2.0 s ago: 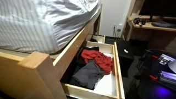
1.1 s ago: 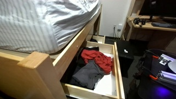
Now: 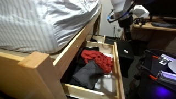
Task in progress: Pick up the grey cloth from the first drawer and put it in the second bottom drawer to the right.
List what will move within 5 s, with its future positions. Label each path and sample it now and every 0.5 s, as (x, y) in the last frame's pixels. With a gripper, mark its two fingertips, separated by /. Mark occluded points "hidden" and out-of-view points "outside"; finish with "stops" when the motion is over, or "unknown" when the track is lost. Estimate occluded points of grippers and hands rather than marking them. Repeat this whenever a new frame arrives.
gripper: (128, 35)/(130, 42) (127, 42)/(129, 51) (115, 56)/(114, 65) (115, 64)/(114, 74) (112, 65)/(111, 74) (107, 72)/(106, 82) (105, 72)/(103, 81) (97, 69)/(94, 77) (98, 69)/(95, 77) (99, 71)/(96, 79) (99, 73)/(96, 79)

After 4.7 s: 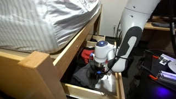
grey cloth: (88, 75) (88, 75) (88, 75) (89, 61) (89, 46) (91, 31) (108, 29) (119, 26) (118, 22) (112, 25) (106, 36)
gripper: (99, 72)/(96, 79) (98, 75)/(97, 78) (98, 76)/(97, 77) (91, 58)/(90, 58) (88, 35)/(87, 36) (93, 22)/(92, 22) (110, 19)/(109, 20) (125, 22)/(125, 22) (126, 15)/(126, 15) (116, 17)/(116, 17) (109, 29)/(109, 29)

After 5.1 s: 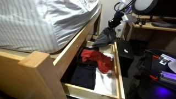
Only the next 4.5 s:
grey cloth: (105, 38) (108, 35) (110, 33) (111, 30) (105, 31) (99, 30) (96, 31) (95, 35) hidden hidden
gripper: (109, 30)/(109, 30) (112, 25)/(111, 26) (113, 25)/(112, 25) (114, 25)/(113, 26) (109, 26)/(108, 26) (102, 26)/(102, 26) (98, 26)/(98, 26) (98, 30)/(97, 31) (98, 26)/(97, 27) (98, 26)/(96, 27)

